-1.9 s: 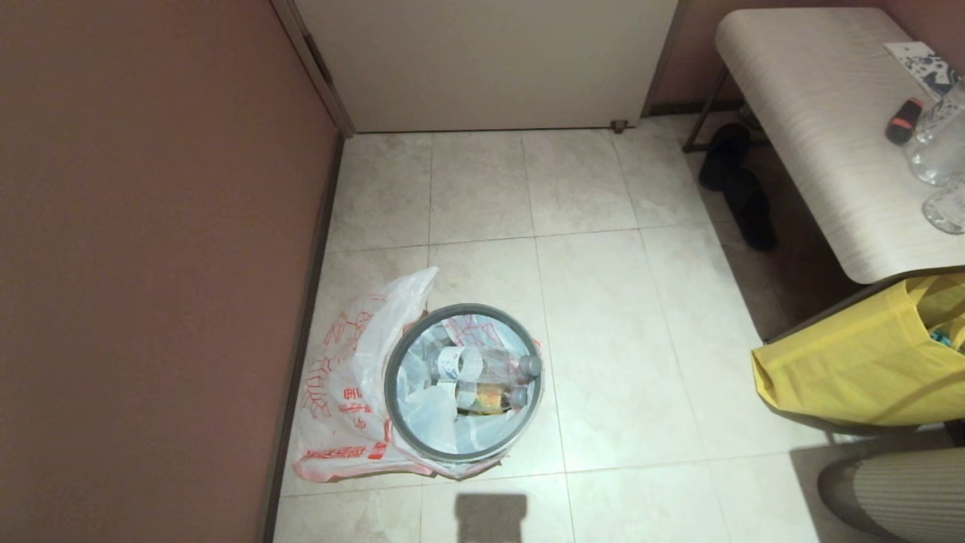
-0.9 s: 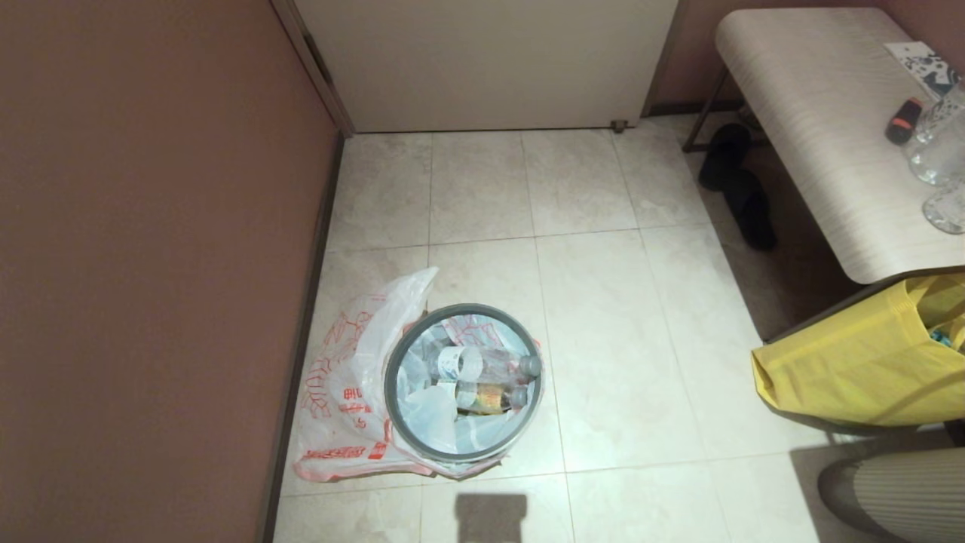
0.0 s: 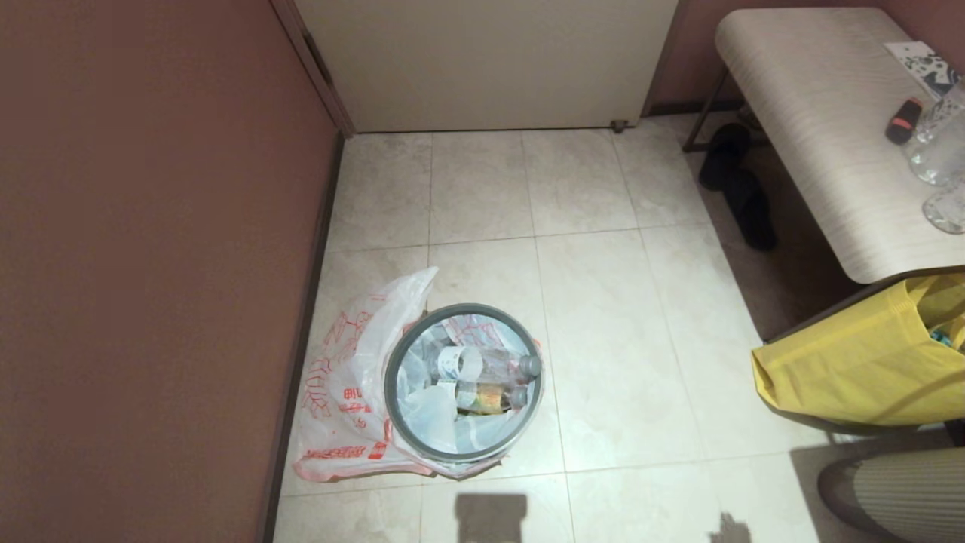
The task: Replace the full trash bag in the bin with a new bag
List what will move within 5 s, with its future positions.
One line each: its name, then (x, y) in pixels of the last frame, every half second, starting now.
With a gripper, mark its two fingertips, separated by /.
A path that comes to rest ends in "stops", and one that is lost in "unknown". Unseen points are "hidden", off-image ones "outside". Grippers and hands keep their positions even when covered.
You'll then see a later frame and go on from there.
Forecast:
grey plastic bin ring: (463, 383) (463, 383) (463, 383) (463, 383) (463, 383) (463, 383) (463, 383) (463, 402) (472, 426) (476, 413) (519, 383)
round trash bin: (464, 386) (464, 386) (464, 386) (464, 386) (464, 386) (464, 386) (464, 386) (465, 402) (473, 424) stops
white trash bag filled with bottles: (466, 389) (466, 389) (466, 389) (466, 389) (466, 389) (466, 389) (466, 389) (465, 406) (473, 429) stops
robot's right gripper: outside (830, 385)/(831, 384) (643, 382)/(645, 382) (569, 409)/(570, 408) (547, 398)/(548, 398) (518, 390)/(550, 368) (513, 397)/(559, 369) (533, 383)/(553, 371) (537, 372)/(543, 368) (536, 359)/(542, 355) (563, 354)/(570, 351)

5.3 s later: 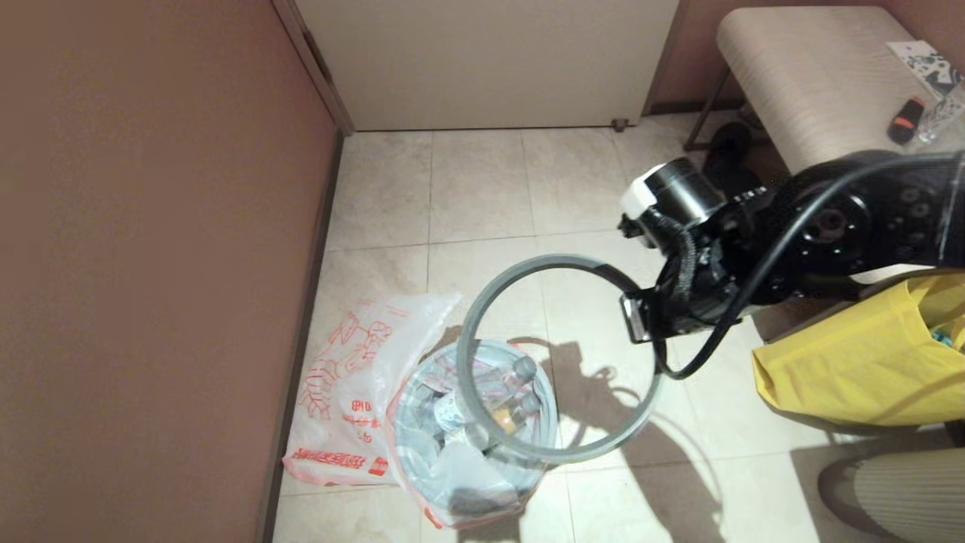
grey plastic bin ring: (561, 359) (642, 362) (660, 391) (647, 404) stops
robot's right gripper: (646, 322)/(654, 320) (740, 340)/(747, 340) (721, 376)/(728, 376) (720, 388)/(758, 384) (786, 385)/(809, 383) (794, 417)/(796, 417) (688, 402)/(690, 401) (602, 409)/(604, 409) (589, 433)/(590, 433) (584, 399)/(585, 399) (578, 397)/(579, 397)

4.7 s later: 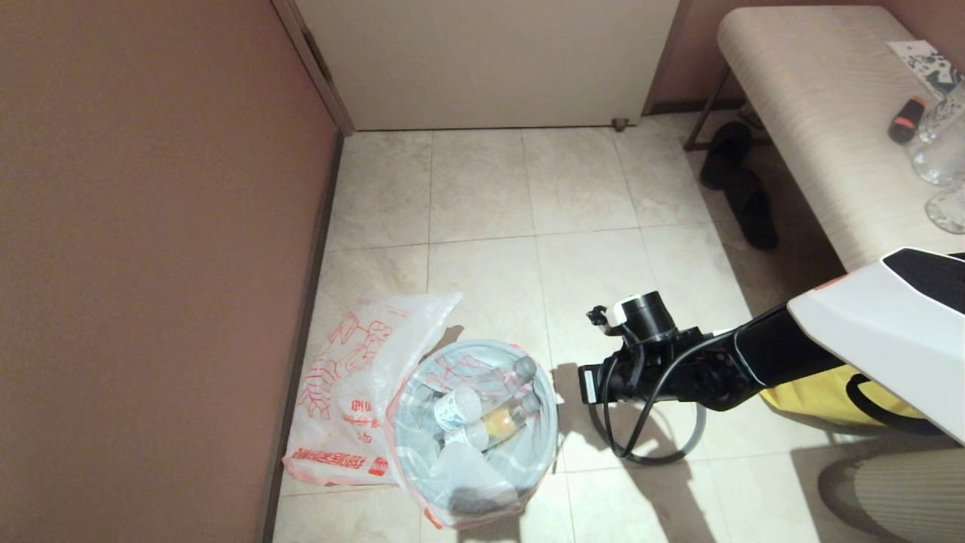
robot's right gripper: (583, 385)/(584, 384) (572, 403)/(573, 403) (482, 394)/(483, 394) (409, 385)/(410, 384) (399, 406)/(400, 406) (466, 408)/(467, 407) (549, 391)/(550, 391) (551, 399)/(586, 386) (541, 411)/(589, 392) (537, 428)/(592, 412) (547, 438)/(579, 437)

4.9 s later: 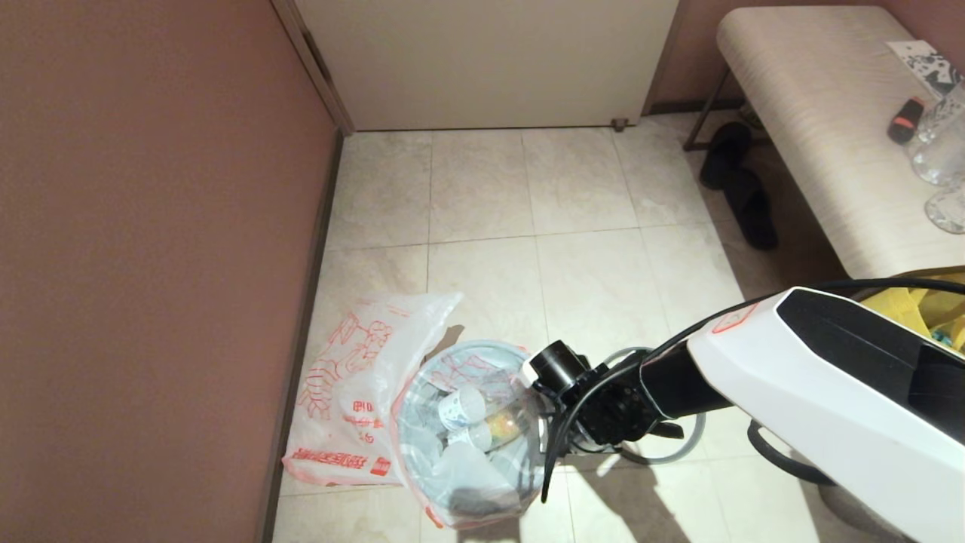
round trash bin: (478, 427) (477, 426) (486, 402) (500, 391) (523, 384) (533, 383) (537, 383) (537, 383) (537, 383) (535, 383) (528, 384)
white trash bag filled with bottles: (475, 431) (474, 431) (486, 408) (498, 397) (521, 389) (533, 387) (537, 386) (537, 386) (537, 386) (534, 386) (527, 388)
robot's right gripper: (547, 437)/(584, 436) (546, 428)/(550, 428) (554, 371)/(559, 370) (567, 363)/(572, 362) (594, 358)/(599, 357) (597, 362)/(623, 357) (594, 379)/(644, 375) (575, 405)/(636, 406) (567, 405)/(630, 405) (570, 405)/(624, 405) (590, 403)/(596, 402)

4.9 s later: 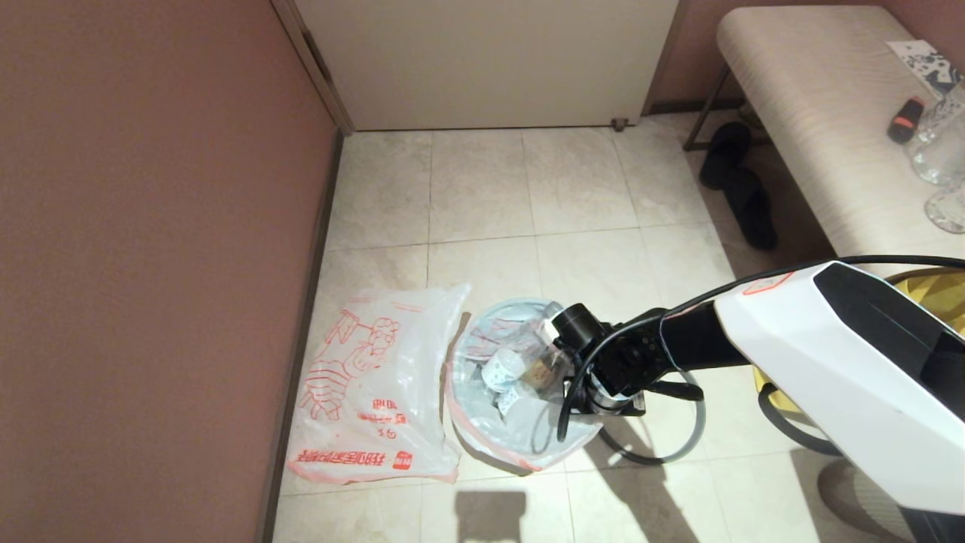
round trash bin: (529, 383) (523, 393) (520, 404) (529, 409) (541, 411) stops
white trash bag filled with bottles: (528, 386) (522, 397) (520, 409) (529, 412) (542, 414) (550, 415) stops
robot's right gripper: (589, 403)/(599, 402) (589, 403)/(596, 403) (589, 397)/(596, 397) (596, 399)/(603, 398) (580, 401)/(620, 398) (587, 413)/(644, 410) (622, 401)/(690, 408) (681, 365)/(727, 391) (667, 393)/(693, 414) (665, 424)/(717, 428) (644, 432)/(696, 433)

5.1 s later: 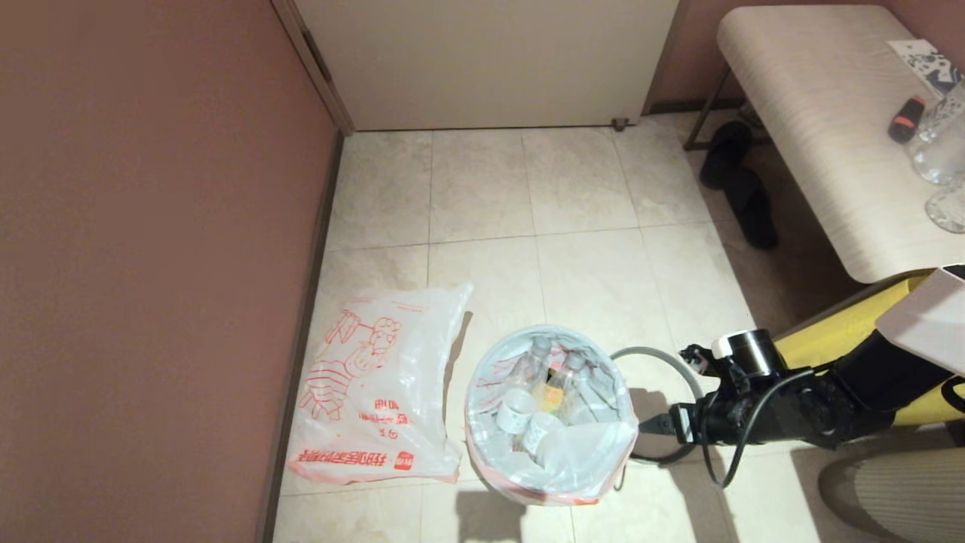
grey plastic bin ring: (647, 404) (647, 404) (647, 404) (647, 404) (647, 404) (647, 404) (647, 404) (650, 403) (661, 401) (672, 398) (685, 395)
round trash bin: (549, 412) (549, 412) (548, 412) (548, 412) (547, 412) (554, 417) (560, 422) (572, 424) (596, 418) (618, 413) (623, 406)
white trash bag filled with bottles: (550, 415) (549, 415) (548, 415) (548, 415) (547, 415) (556, 419) (565, 424) (579, 425) (602, 418) (623, 411) (630, 401)
robot's right gripper: (641, 430)/(693, 430) (634, 430)/(688, 432) (631, 436)/(684, 436) (629, 430)/(684, 429) (621, 429)/(673, 428) (650, 422)/(704, 400) (673, 401)/(724, 371) (675, 377)/(717, 352) (696, 360)/(697, 359) (707, 325)/(708, 324) (703, 295)/(704, 294)

